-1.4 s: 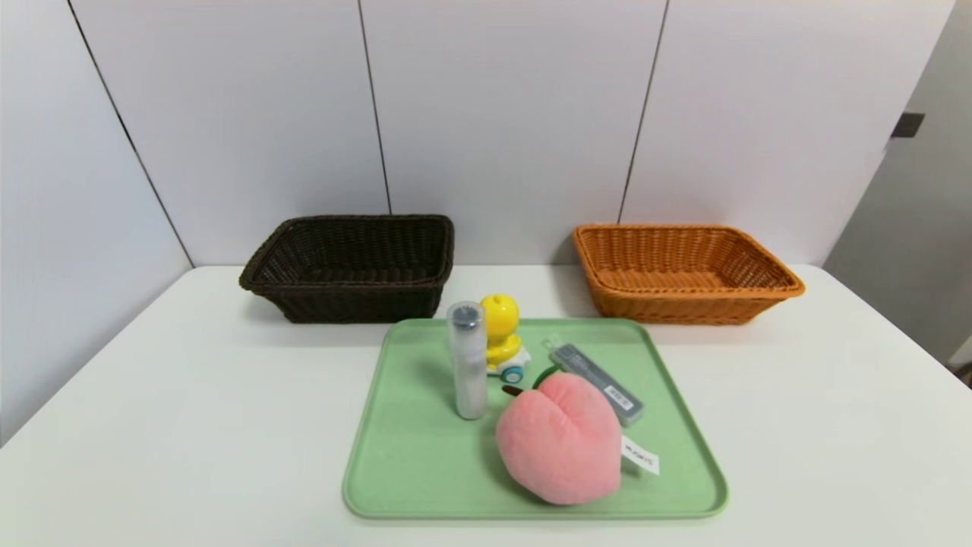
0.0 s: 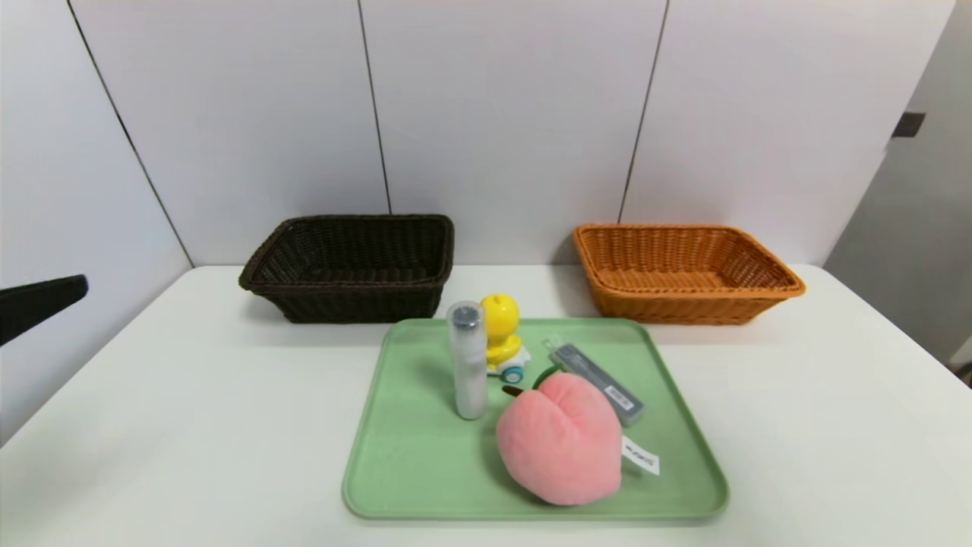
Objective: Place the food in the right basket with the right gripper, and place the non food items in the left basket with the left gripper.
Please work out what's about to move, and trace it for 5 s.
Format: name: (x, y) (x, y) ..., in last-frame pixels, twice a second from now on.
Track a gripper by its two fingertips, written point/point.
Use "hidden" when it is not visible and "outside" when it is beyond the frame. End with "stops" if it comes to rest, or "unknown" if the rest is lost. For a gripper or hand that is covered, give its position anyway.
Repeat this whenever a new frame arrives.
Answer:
pink plush peach: (560, 438) (560, 438) (560, 438) (560, 438) (560, 438) (555, 436) (547, 434) (539, 432) (535, 432) (552, 405) (609, 324)
robot's left gripper: outside/(77, 285) (111, 239)/(202, 243) (159, 293)/(242, 297) (161, 308)/(245, 315) (165, 324)/(248, 330) (174, 334)/(254, 341) (179, 332)/(258, 339) (185, 326)/(264, 333) (189, 330)/(267, 336) (203, 320)/(278, 327) (208, 327)/(281, 334)
robot's right gripper: outside (727, 136)/(804, 152) (615, 278)/(707, 298) (567, 339)/(667, 356) (545, 385)/(640, 398) (529, 405)/(623, 418) (510, 405)/(600, 427) (505, 411)/(592, 434) (518, 414)/(571, 428) (526, 418)/(561, 426) (552, 399)/(588, 405)

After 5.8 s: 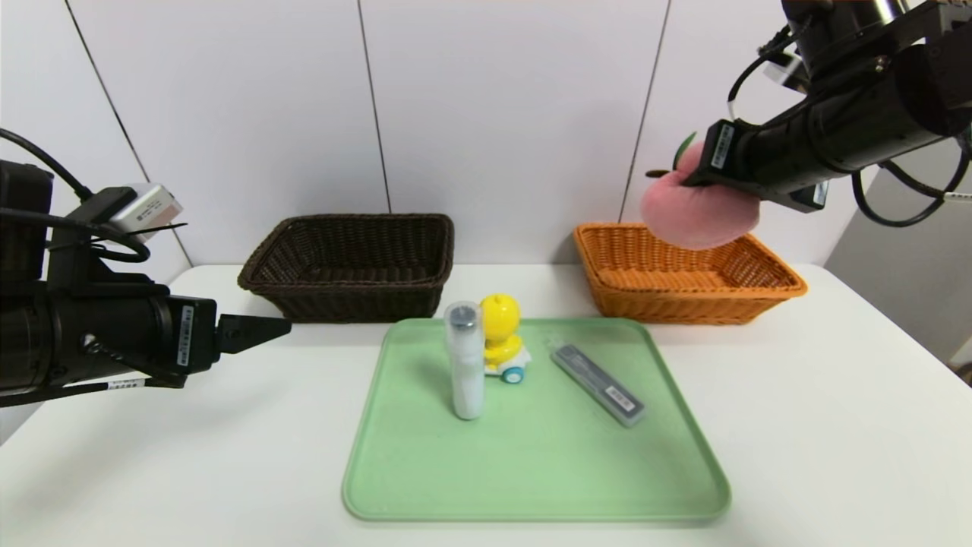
pink plush peach: (700, 196) (696, 199) (689, 230) (691, 246) (691, 250) (692, 254) (696, 261) (711, 263) stops
robot's left gripper: (212, 316)/(286, 324) (224, 308)/(297, 317) (225, 304)/(298, 314) (229, 285)/(302, 298) (232, 290)/(304, 303) (229, 295)/(302, 308) (228, 290)/(302, 304) (279, 324)/(350, 357) (321, 365)/(390, 414) (403, 340)/(470, 384) (431, 361)/(495, 407)
robot's right gripper: (690, 194)/(720, 203) (697, 190)/(721, 199) (687, 220)/(710, 229) (689, 238)/(712, 245) (683, 235)/(717, 247) (679, 231)/(731, 248) (682, 216)/(741, 236) (665, 131)/(736, 158) (677, 155)/(759, 179) (690, 143)/(773, 170) (689, 131)/(771, 161)

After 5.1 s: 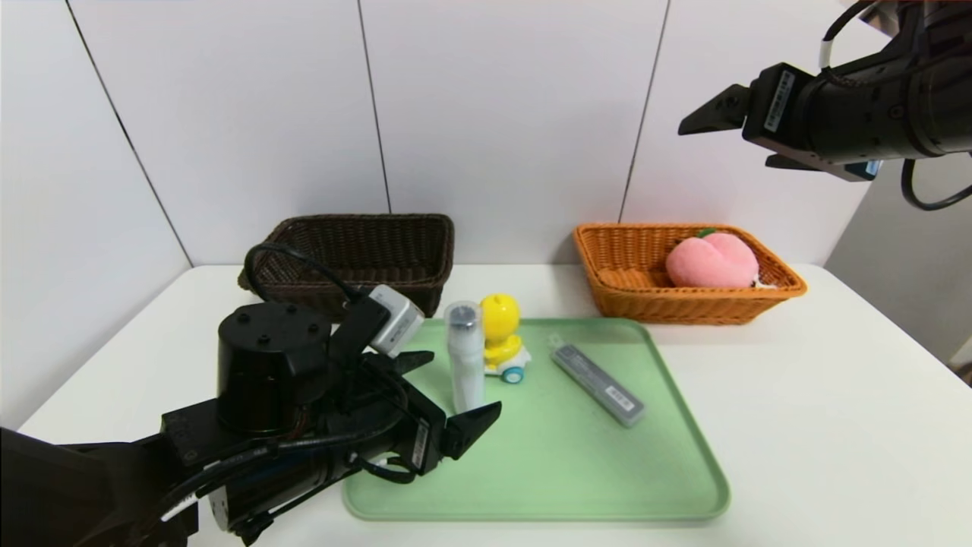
white bottle with clear cap: (466, 362) (466, 362) (466, 362) (466, 362) (466, 362) (467, 361) (478, 352) (468, 342) (441, 317) (391, 276) (341, 234)
robot's left gripper: (433, 361)/(497, 407) (447, 353)/(511, 395) (457, 351)/(520, 389) (458, 351)/(520, 388) (459, 344)/(522, 380) (470, 352)/(504, 372) (477, 356)/(497, 367) (473, 344)/(493, 355) (446, 317)/(468, 328) (356, 181)/(379, 183) (316, 185)/(336, 186)
robot's right gripper: (689, 132)/(771, 161) (686, 145)/(767, 172) (683, 168)/(765, 189) (685, 206)/(769, 204) (693, 209)/(778, 207) (700, 220)/(784, 218) (706, 232)/(791, 230) (709, 237)/(794, 235) (712, 246)/(797, 244) (715, 239)/(800, 238) (725, 238)/(810, 240)

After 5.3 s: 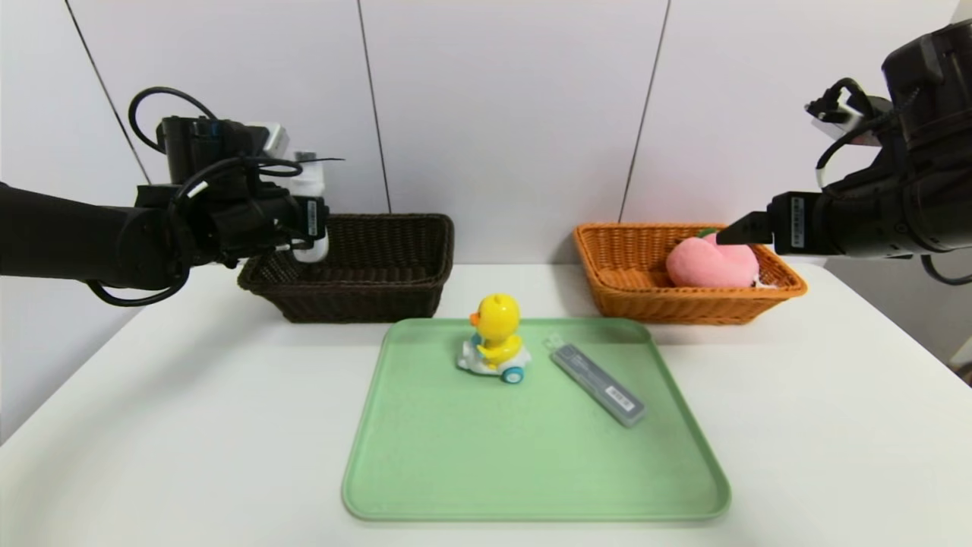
white bottle with clear cap: (308, 207) (313, 231) (323, 243) stops
robot's left gripper: (306, 207)/(325, 208) (311, 230)/(329, 231) (317, 242)/(334, 243) (305, 239)/(345, 241) (273, 167)/(330, 169) (259, 154)/(332, 153) (240, 207)/(322, 219) (214, 264)/(299, 281) (197, 329)/(282, 353) (194, 341)/(278, 367) (201, 343)/(283, 370)
robot's right gripper: (726, 242)/(811, 244) (726, 244)/(810, 246) (726, 245)/(810, 246) (724, 246)/(808, 247) (721, 244)/(805, 246) (721, 244)/(805, 246) (729, 245)/(817, 241) (683, 274)/(764, 254) (616, 339)/(686, 311) (592, 375)/(658, 346) (581, 389)/(644, 361)

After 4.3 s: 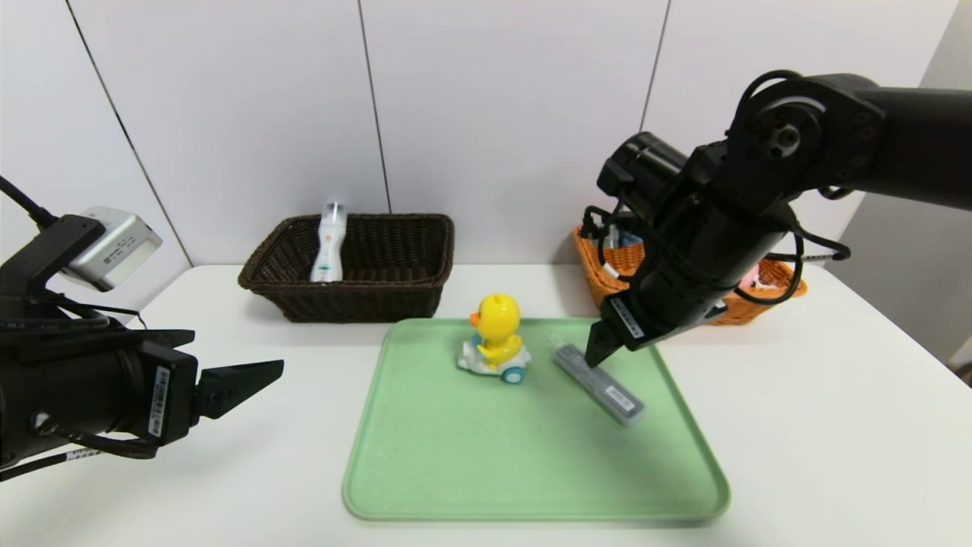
flat gray plastic case: (595, 381) (595, 381) (595, 381) (595, 381) (595, 381) (597, 384) (583, 360) (547, 298) (476, 186) (425, 170) (418, 190)
robot's left gripper: (193, 338)/(278, 363) (195, 342)/(279, 367) (205, 343)/(287, 369) (214, 341)/(294, 367) (223, 337)/(302, 362) (227, 330)/(305, 355) (229, 329)/(308, 353) (230, 330)/(309, 354) (231, 335)/(309, 359) (232, 336)/(310, 361) (227, 348)/(305, 374)
robot's right gripper: (600, 361)/(668, 332) (587, 387)/(651, 357) (578, 393)/(640, 365) (570, 391)/(629, 364) (577, 392)/(621, 371) (590, 387)/(607, 379) (585, 375)/(603, 367) (540, 296)/(559, 292) (453, 172)/(473, 172) (414, 169)/(435, 168) (405, 198)/(425, 195)

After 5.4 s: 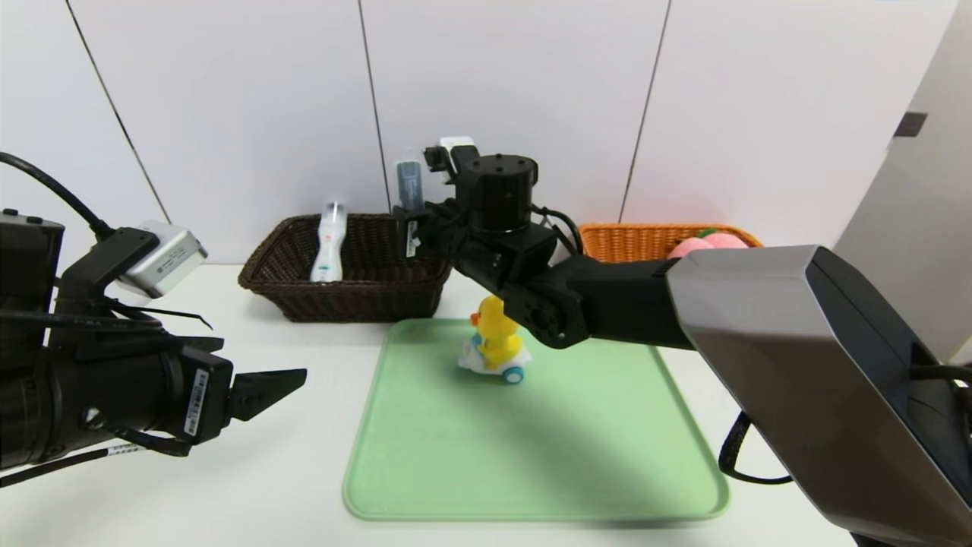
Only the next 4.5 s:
flat gray plastic case: (412, 207) (412, 220) (390, 278) (381, 281) (381, 281) (381, 281) (381, 281) (381, 281) hidden hidden
robot's left gripper: (222, 346)/(301, 372) (221, 344)/(300, 370) (222, 341)/(301, 367) (240, 293)/(319, 312) (242, 261)/(323, 284) (276, 272)/(348, 296) (341, 300)/(402, 335) (403, 306)/(453, 348) (435, 326)/(478, 368) (444, 331)/(482, 372)
robot's right gripper: (402, 209)/(421, 206) (403, 219)/(422, 216) (391, 228)/(435, 218) (385, 213)/(441, 200) (428, 194)/(488, 176) (485, 185)/(551, 165) (542, 186)/(615, 177) (589, 169)/(664, 167) (630, 172)/(706, 170) (656, 173)/(733, 172)

